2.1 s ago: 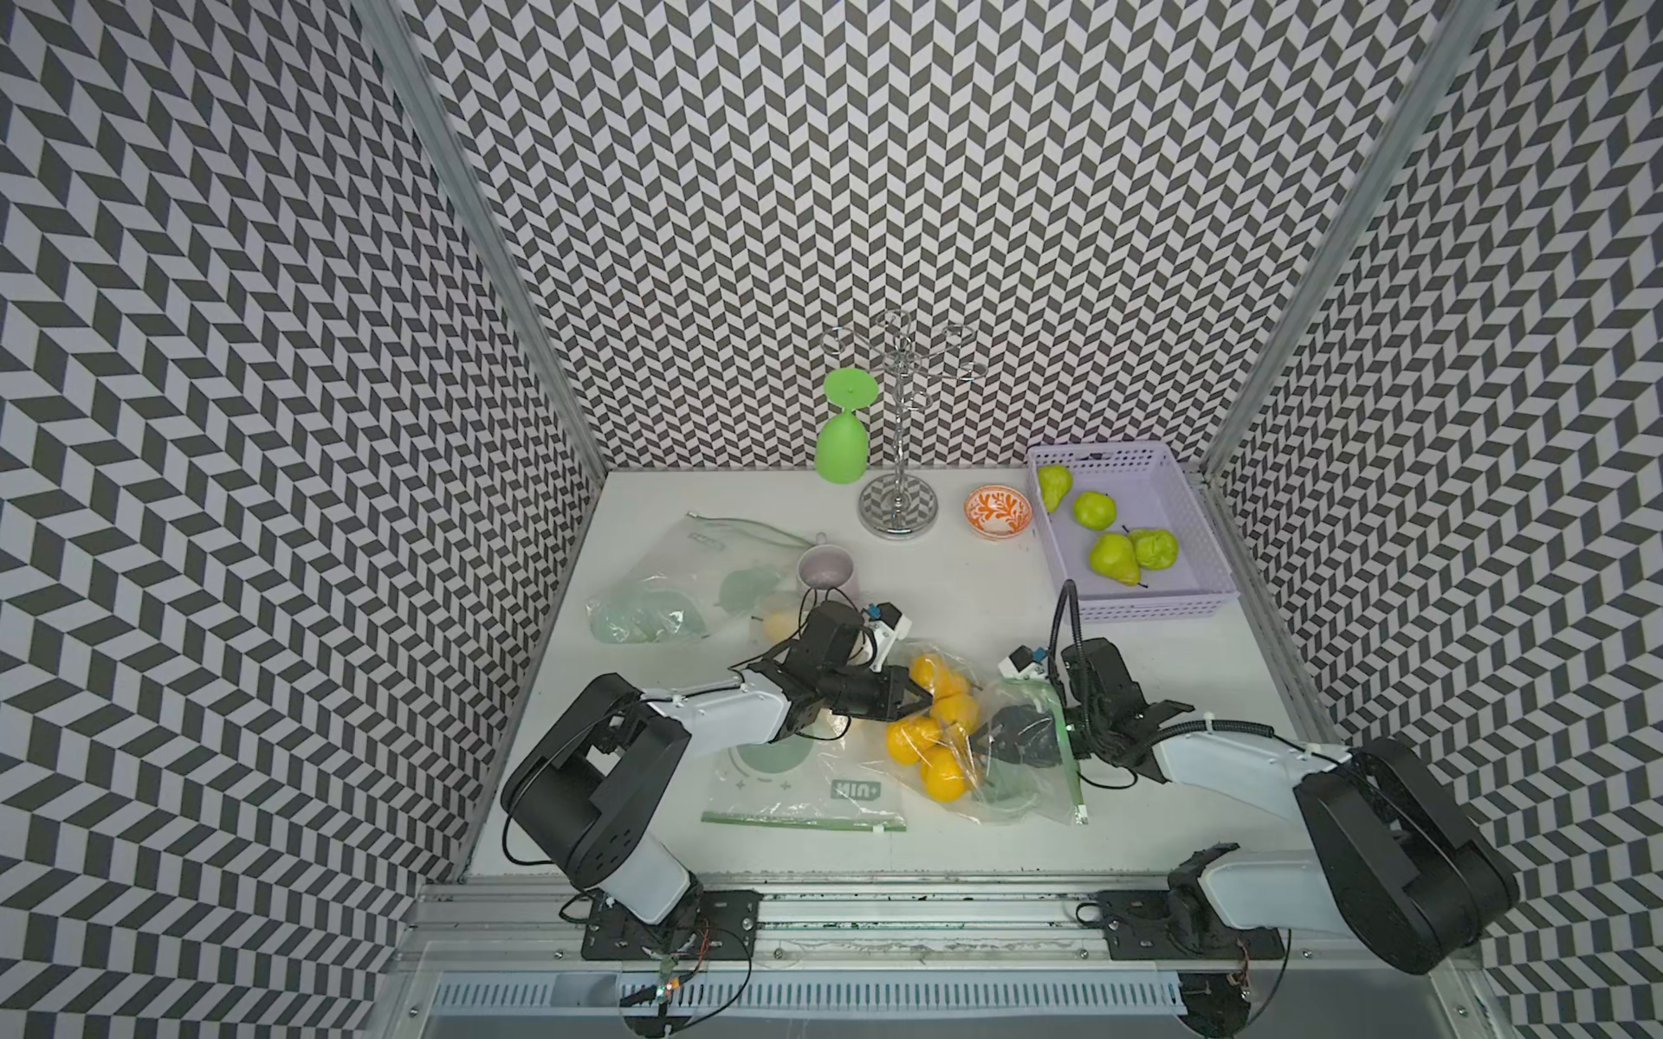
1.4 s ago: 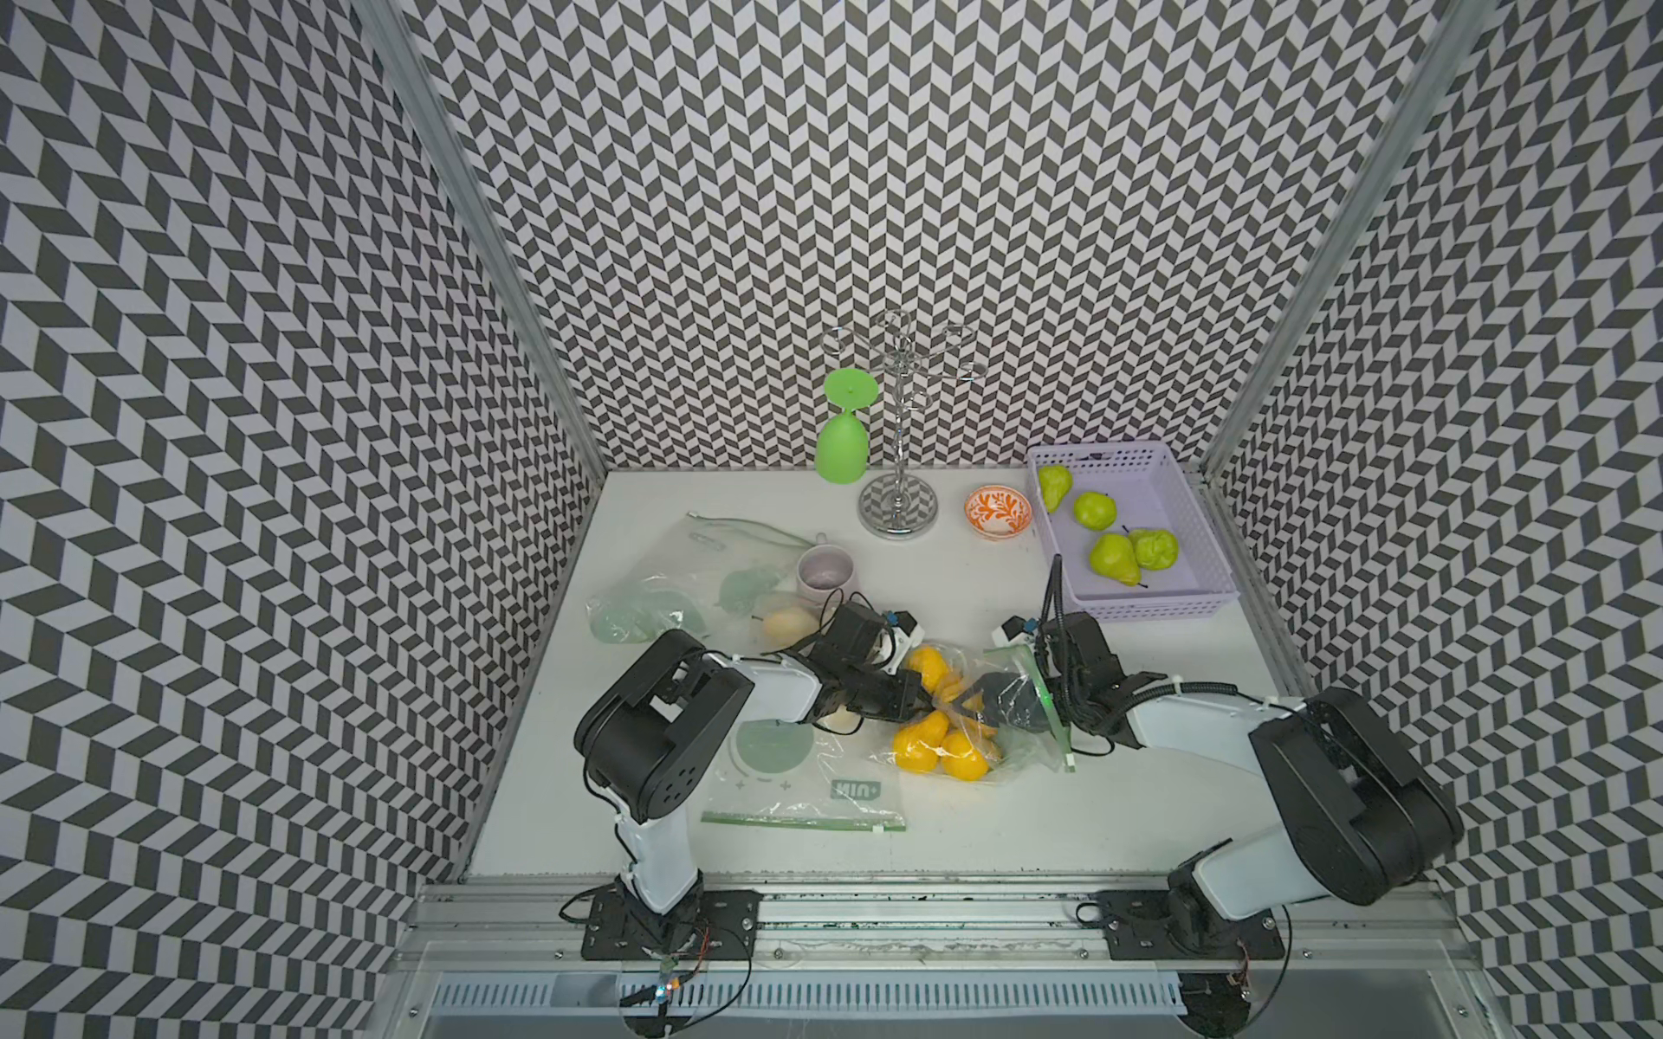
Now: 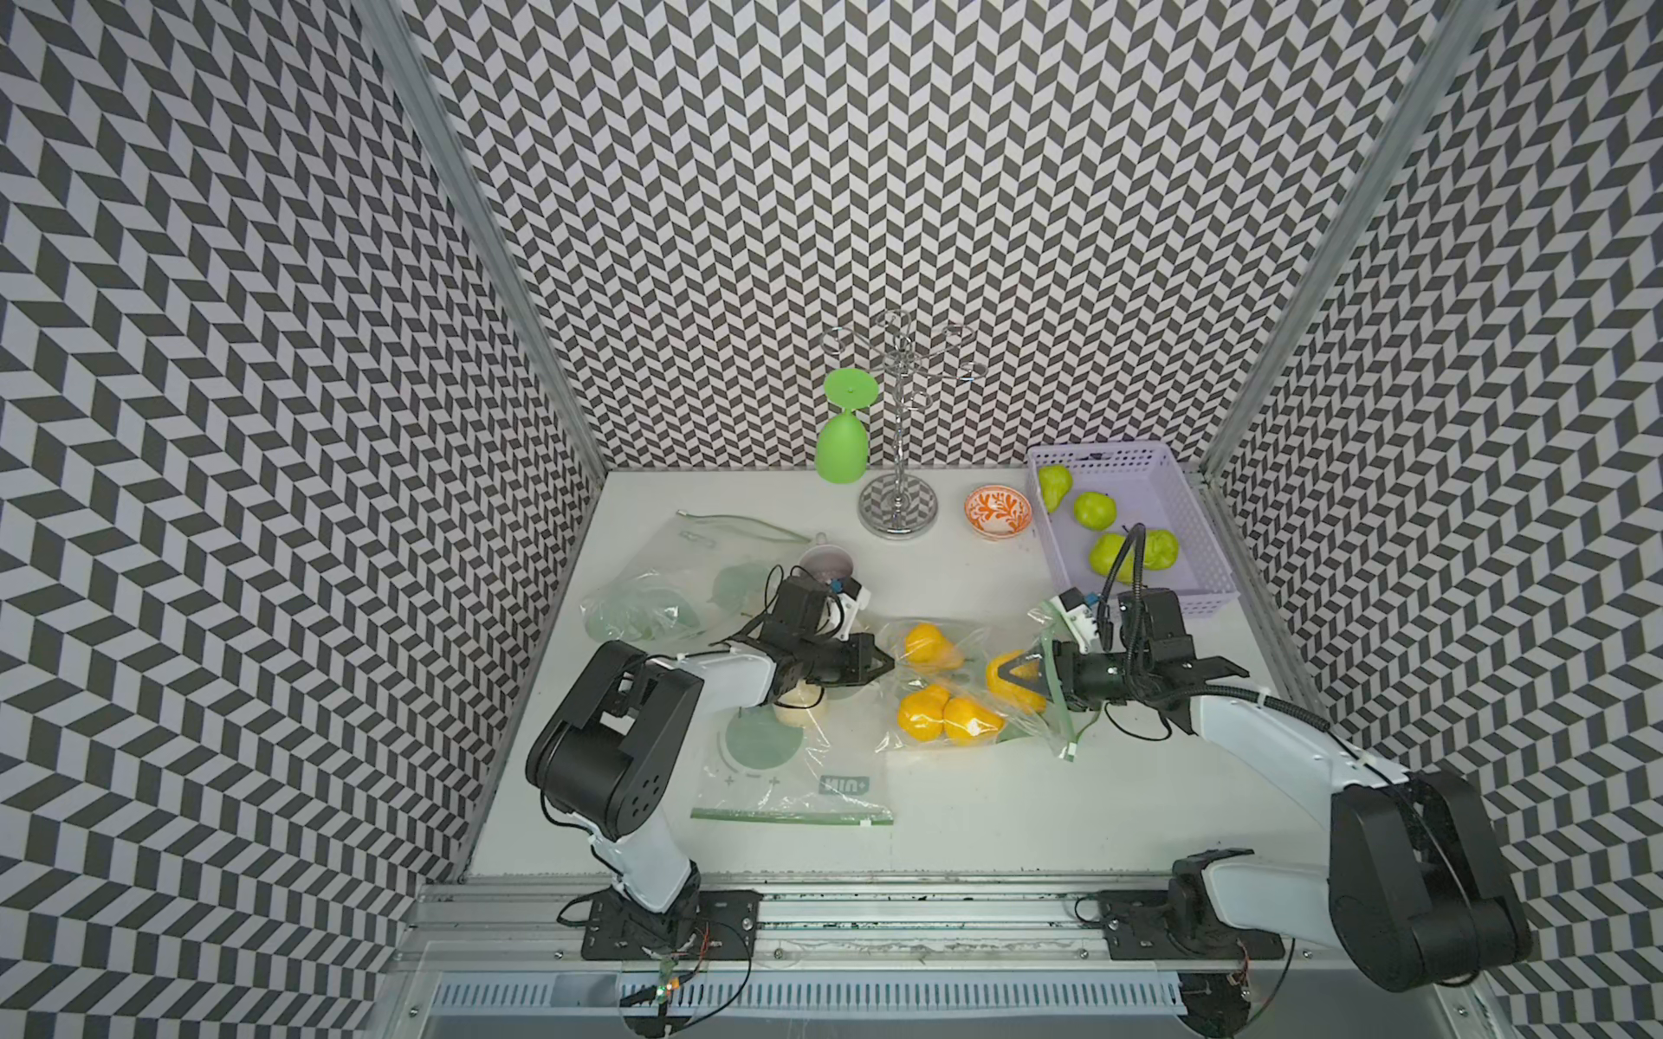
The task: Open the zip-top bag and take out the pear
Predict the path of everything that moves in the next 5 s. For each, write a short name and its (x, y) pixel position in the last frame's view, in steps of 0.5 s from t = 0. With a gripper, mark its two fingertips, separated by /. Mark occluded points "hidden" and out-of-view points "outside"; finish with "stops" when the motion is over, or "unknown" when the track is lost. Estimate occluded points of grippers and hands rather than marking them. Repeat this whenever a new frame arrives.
yellow pear: (1016, 683) (1026, 642) (1050, 639) (1056, 691) (1068, 711) (1084, 694) (1126, 611) (1107, 571) (1071, 545) stops
yellow pear: (972, 722) (980, 691) (982, 686) (977, 711) (975, 717) (972, 719) (970, 720) (970, 721) (972, 722) (974, 727) (959, 735)
robot's left gripper: (891, 664)/(892, 664) (889, 659)/(889, 659) (888, 655)/(888, 655) (891, 660)/(892, 659) (892, 663)/(893, 663) (893, 664)/(893, 664) (887, 661)/(888, 661) (889, 663)/(889, 663) (892, 665)/(892, 665) (896, 668)/(896, 668) (898, 619)/(909, 620)
robot's right gripper: (1002, 671)/(1020, 682) (1019, 628)/(1038, 642) (1036, 628)/(1049, 641) (1035, 681)/(1058, 699) (1048, 680)/(1086, 701) (1055, 677)/(1088, 693) (1120, 597)/(1153, 618) (1062, 532)/(1099, 555) (1092, 565)/(1119, 579) (1053, 696)/(1058, 699) (1026, 718)/(1032, 721)

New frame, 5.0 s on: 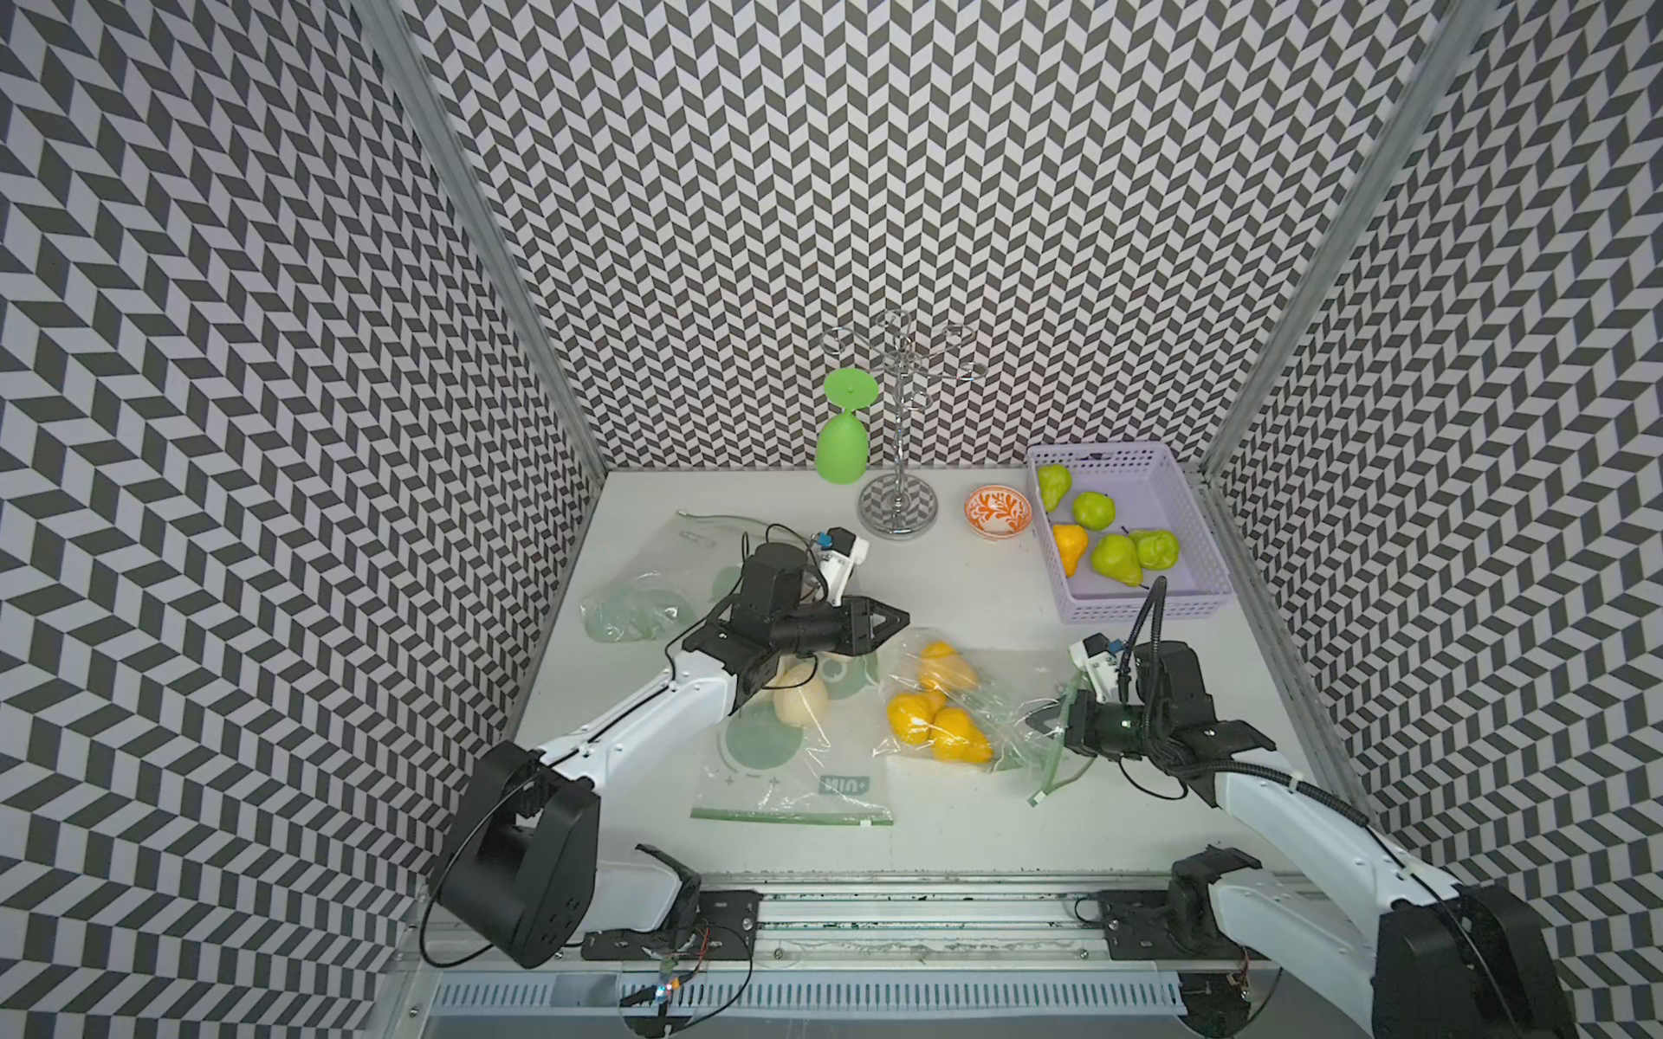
clear zip-top bag for yellow pears: (980, 709) (981, 716) (982, 722) (990, 730) (993, 732) (987, 718) (994, 708) (1004, 710) (1013, 713) stops
yellow pear: (959, 735) (965, 742) (972, 748) (983, 764) (993, 772) (1007, 758) (999, 742) (995, 737) (1005, 735) (1017, 735) (1021, 738)
yellow pear: (912, 717) (922, 709) (933, 701) (944, 708) (946, 706) (933, 686) (931, 674) (944, 680) (954, 682) (963, 681) (968, 681)
yellow pear: (943, 668) (945, 666) (946, 665) (960, 671) (968, 674) (971, 662) (968, 648) (968, 649) (975, 649) (986, 649) (993, 651)
robot's left gripper: (898, 619)/(909, 620) (925, 711)/(931, 712) (940, 738)/(944, 739) (952, 742)/(955, 743) (970, 774)/(973, 776) (927, 724)/(930, 724) (903, 709)/(906, 709) (982, 729)/(986, 730) (982, 735)/(986, 736) (988, 735)/(991, 736) (997, 738)/(1000, 739)
robot's right gripper: (1026, 718)/(1032, 721) (1022, 724)/(1030, 728) (998, 743)/(1013, 747) (975, 756)/(1004, 759) (969, 759)/(1000, 762) (978, 739)/(1006, 741) (998, 718)/(1032, 726) (1010, 710)/(1042, 721) (1012, 724)/(1046, 736) (1015, 716)/(1048, 734) (1002, 717)/(1032, 733)

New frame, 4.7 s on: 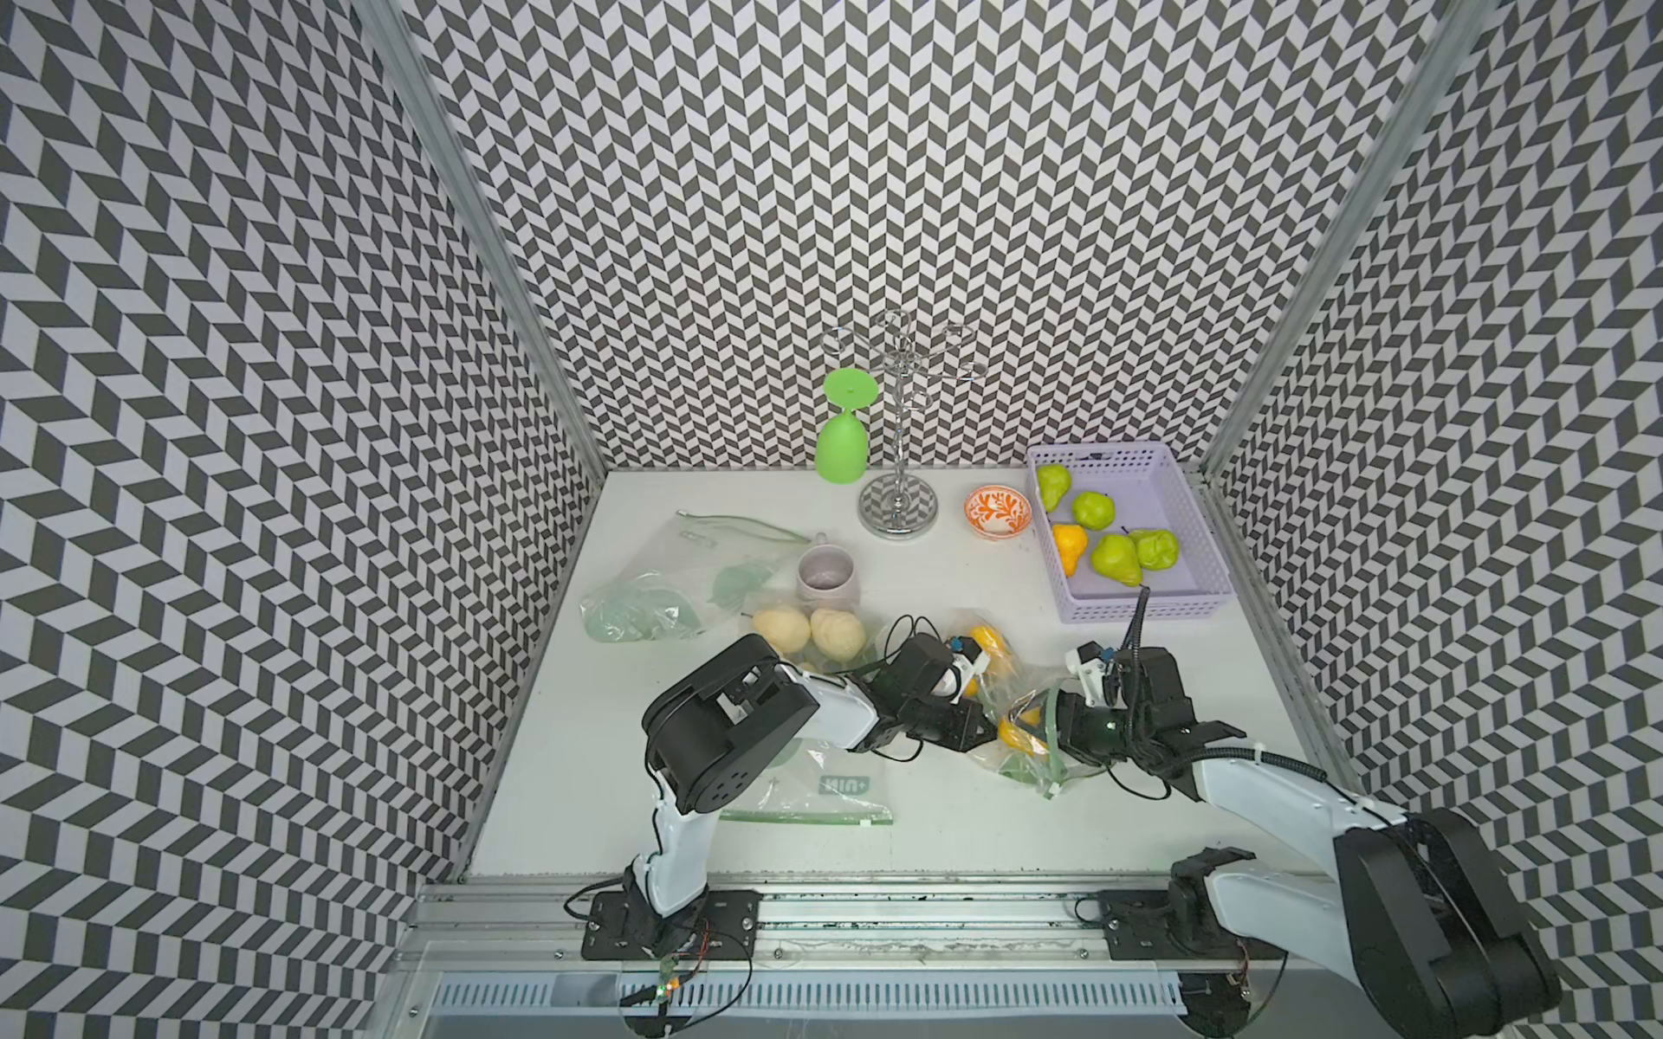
clear zip-top bag for yellow pears: (1019, 709) (1016, 709) (995, 695) (984, 687) (980, 684) (977, 683) (973, 683) (973, 683) (974, 683) (980, 699) (982, 711)
yellow pear: (1021, 735) (1021, 739) (1023, 732) (1053, 703) (1106, 590) (1107, 569) (1094, 576) stops
yellow pear: (967, 681) (969, 681) (934, 654) (913, 641) (903, 635) (900, 636) (897, 638) (897, 644) (899, 653) (915, 657) (990, 739)
yellow pear: (990, 649) (994, 652) (960, 635) (943, 627) (941, 626) (941, 626) (941, 626) (941, 627) (943, 628) (962, 643) (968, 703)
robot's left gripper: (993, 735)/(996, 736) (1000, 740)/(1004, 741) (951, 711)/(953, 712) (927, 702)/(929, 703) (930, 713)/(933, 713) (949, 683)/(968, 685) (859, 588)/(889, 583) (875, 602)/(905, 600) (902, 609)/(910, 609) (926, 598)/(927, 598) (932, 615)/(933, 615)
robot's right gripper: (1011, 714)/(1042, 732) (1000, 723)/(1026, 736) (1006, 716)/(1034, 729) (1029, 698)/(1056, 711) (1115, 567)/(1147, 585) (1071, 540)/(1107, 563) (1088, 570)/(1119, 588) (1042, 707)/(1050, 712) (1034, 712)/(1041, 716) (1035, 721)/(1041, 724) (1024, 723)/(1036, 730)

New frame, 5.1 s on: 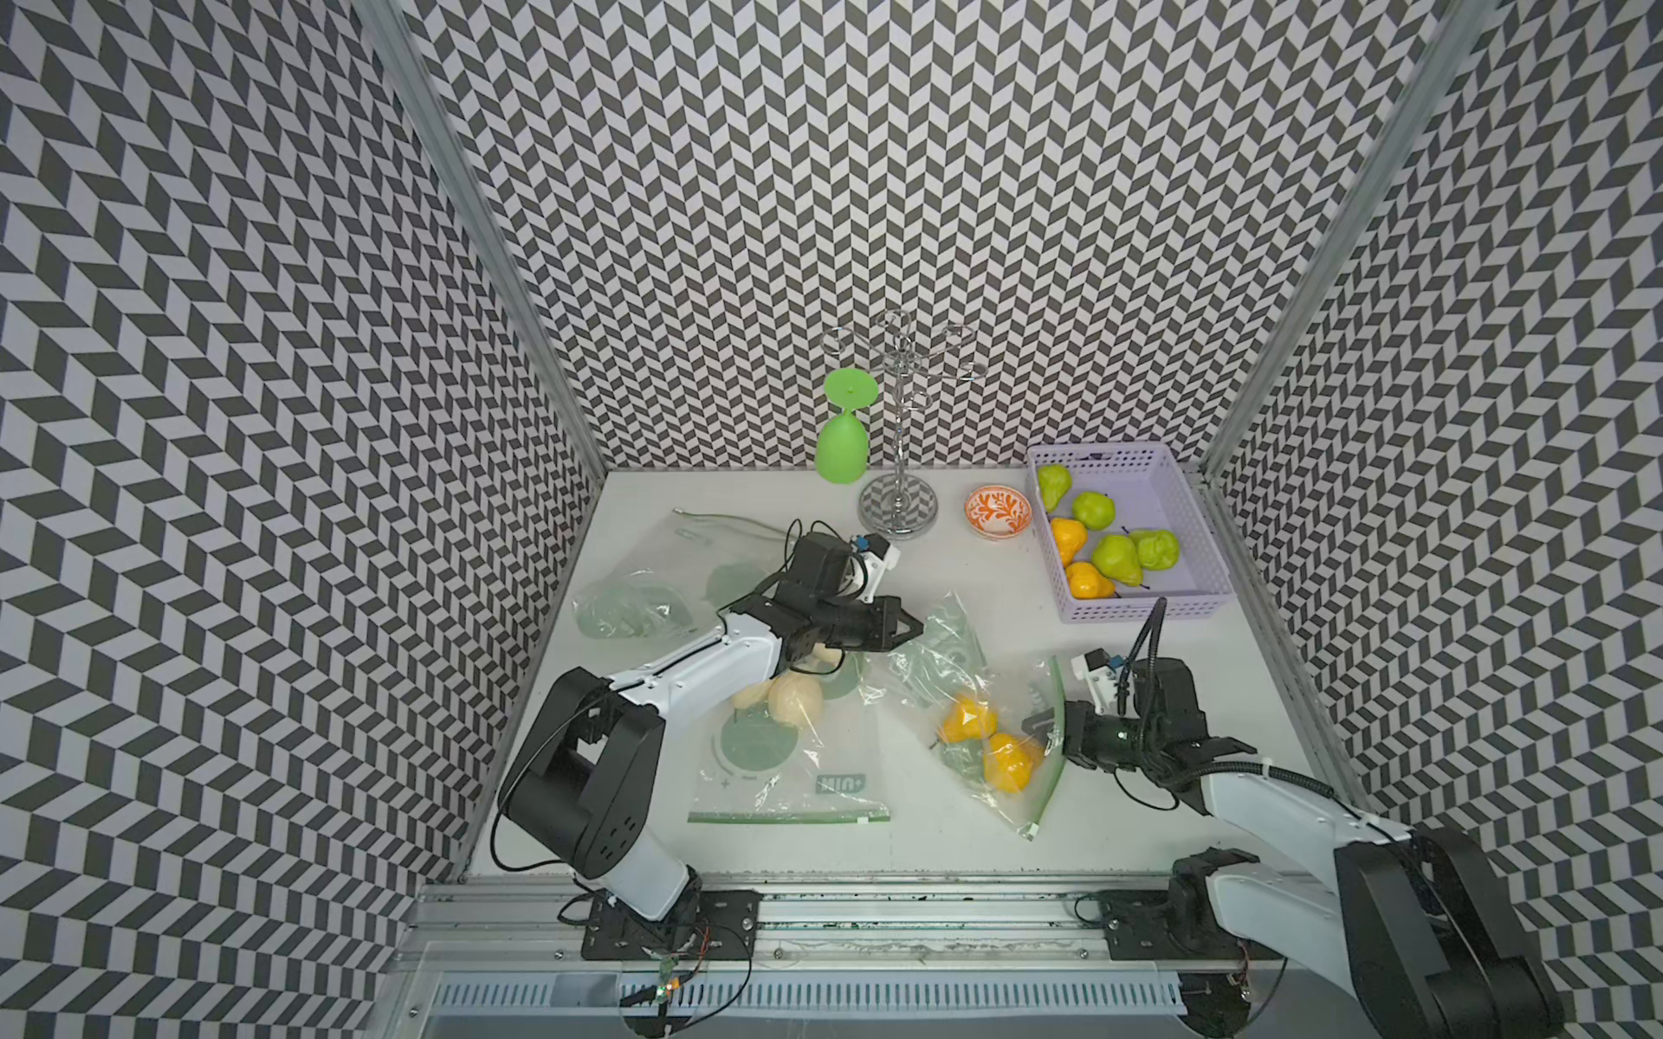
yellow pear: (1011, 761) (1008, 760) (1002, 759) (995, 762) (995, 771) (1001, 761) (1019, 739) (1027, 720) (1004, 762) (1021, 696) (1101, 589)
robot's left gripper: (920, 628)/(920, 628) (884, 603)/(909, 602) (969, 681)/(984, 684) (952, 703)/(965, 705) (945, 727)/(955, 729) (940, 763)/(948, 764) (916, 736)/(924, 737) (922, 710)/(932, 711) (949, 664)/(958, 664) (913, 690)/(922, 690) (918, 673)/(931, 672)
robot's right gripper: (1022, 725)/(1035, 733) (1028, 691)/(1053, 704) (1029, 720)/(1051, 733) (1023, 744)/(1040, 754) (989, 770)/(1017, 780) (976, 771)/(1003, 777) (997, 735)/(1028, 739) (1002, 721)/(1034, 726) (982, 765)/(1008, 771) (1004, 700)/(1036, 701) (1078, 575)/(1120, 591)

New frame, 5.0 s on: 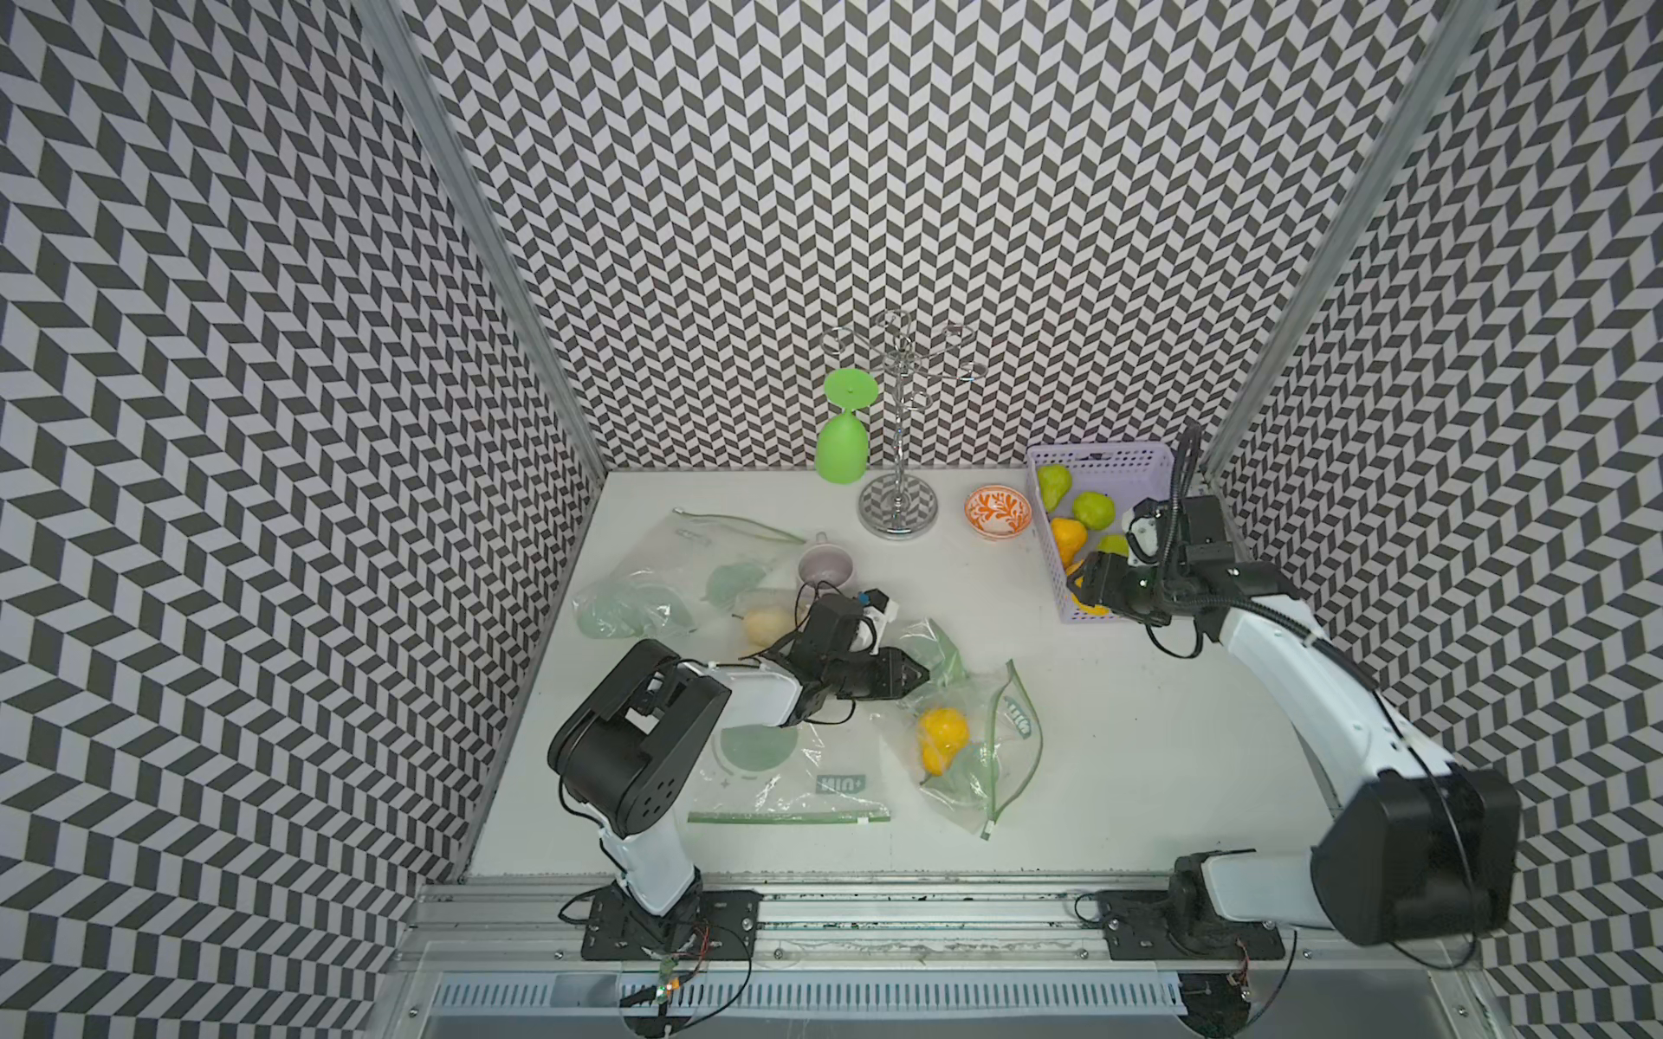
clear zip-top bag for yellow pears: (959, 727) (964, 735) (962, 731) (959, 727) (959, 727) (972, 722) (970, 713) (967, 685) (980, 670) stops
yellow pear: (1097, 590) (1159, 582) (1163, 582) (1164, 582) (1164, 582) (1164, 582) (1164, 582) (1164, 582) (1164, 582) (1164, 582) hidden
yellow pear: (943, 740) (943, 740) (943, 740) (946, 743) (948, 745) (967, 738) (995, 736) (1057, 684) (1140, 578) (1124, 566) (1125, 566)
robot's left gripper: (917, 677)/(929, 676) (926, 629)/(943, 628) (905, 688)/(918, 687) (910, 713)/(922, 713) (915, 726)/(926, 726) (945, 727)/(954, 729) (929, 714)/(937, 715) (917, 660)/(926, 660) (930, 582)/(972, 580) (872, 568)/(917, 583) (774, 664)/(819, 653)
robot's right gripper: (1072, 581)/(1114, 595) (1120, 542)/(1171, 568) (1064, 630)/(1072, 633) (1010, 752)/(1012, 753) (968, 749)/(993, 757) (952, 738)/(988, 746) (968, 731)/(997, 736) (1055, 653)/(1089, 665) (1121, 547)/(1159, 572) (1101, 533)/(1143, 561) (901, 748)/(935, 732)

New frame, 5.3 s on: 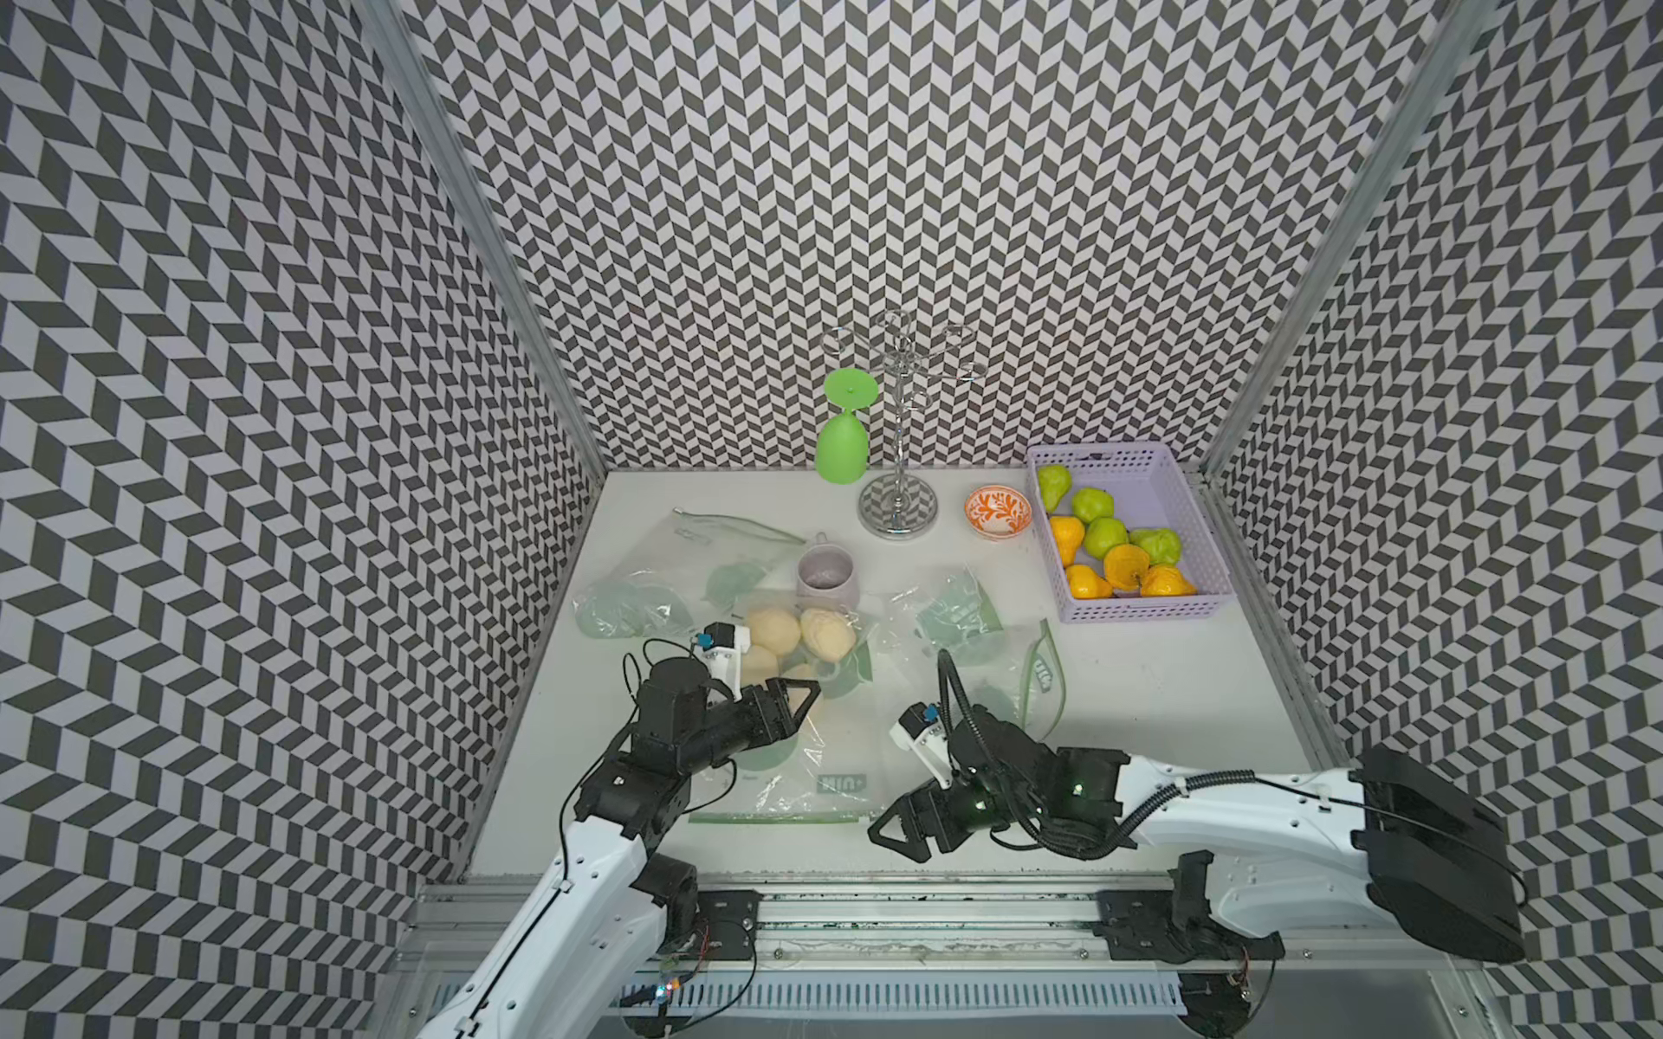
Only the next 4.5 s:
clear zip-top bag for yellow pears: (972, 665) (972, 665) (972, 665) (976, 665) (983, 663) (985, 662) (985, 662) (994, 662) stops
clear zip-top bag of beige pears: (790, 714) (790, 714) (788, 708) (806, 704) (840, 696) (851, 697) (855, 701) (867, 691) (880, 679) (877, 668)
robot's left gripper: (787, 696)/(818, 687) (796, 701)/(827, 694) (791, 622)/(833, 631) (856, 586)/(902, 657) (913, 713)/(936, 790) (895, 702)/(923, 762) (906, 728)/(923, 768) (900, 704)/(918, 743) (903, 695)/(907, 704) (879, 681)/(883, 687)
robot's right gripper: (871, 833)/(907, 810) (860, 830)/(896, 818) (867, 792)/(869, 792) (907, 693)/(908, 693) (920, 693)/(921, 694) (937, 717)/(938, 718) (937, 718)/(938, 719) (935, 714)/(936, 715) (938, 707)/(938, 708) (924, 677)/(933, 685)

